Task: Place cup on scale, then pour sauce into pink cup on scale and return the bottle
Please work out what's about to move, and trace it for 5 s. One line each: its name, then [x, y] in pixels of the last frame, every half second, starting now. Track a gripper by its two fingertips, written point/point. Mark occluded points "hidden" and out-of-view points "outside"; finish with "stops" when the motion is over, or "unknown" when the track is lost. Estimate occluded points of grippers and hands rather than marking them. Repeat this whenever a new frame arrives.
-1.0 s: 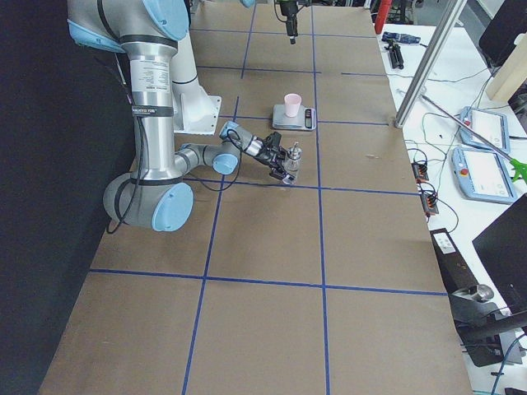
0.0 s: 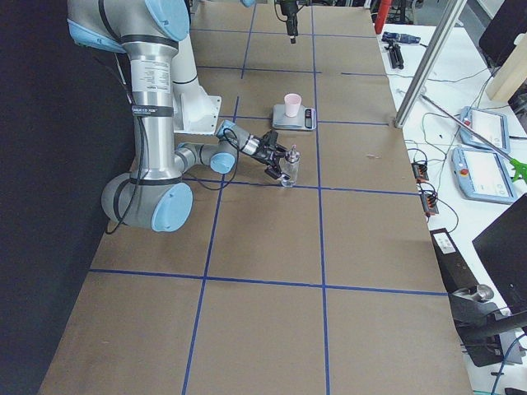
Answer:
robot's left gripper: [297, 38]/[295, 45] [297, 39]/[294, 46] [297, 39]/[295, 46] [298, 40]/[295, 47] [306, 36]/[302, 44] [322, 23]/[317, 32] [330, 0]/[324, 9] outside outside/[307, 2] stops
robot's right gripper: [293, 162]/[290, 178] [282, 160]/[279, 176] [272, 159]/[270, 175] [259, 167]/[260, 183] [253, 183]/[257, 200] [270, 218]/[278, 239] [306, 236]/[315, 260] [320, 239]/[329, 266] [322, 242]/[330, 271] [324, 240]/[330, 269] [314, 236]/[320, 264]

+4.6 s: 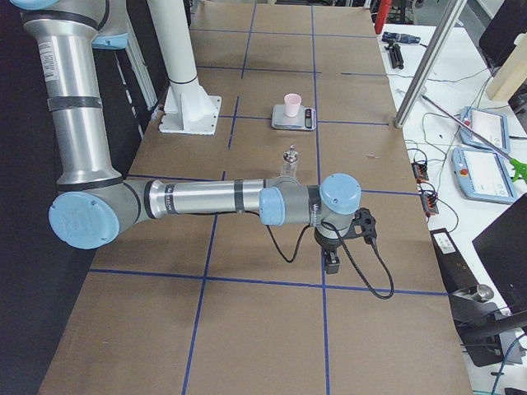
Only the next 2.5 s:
robot's right gripper: [322, 239]/[328, 267] [312, 236]/[319, 264] [308, 233]/[314, 261] [303, 231]/[309, 259] [302, 232]/[308, 260] [298, 237]/[303, 265]

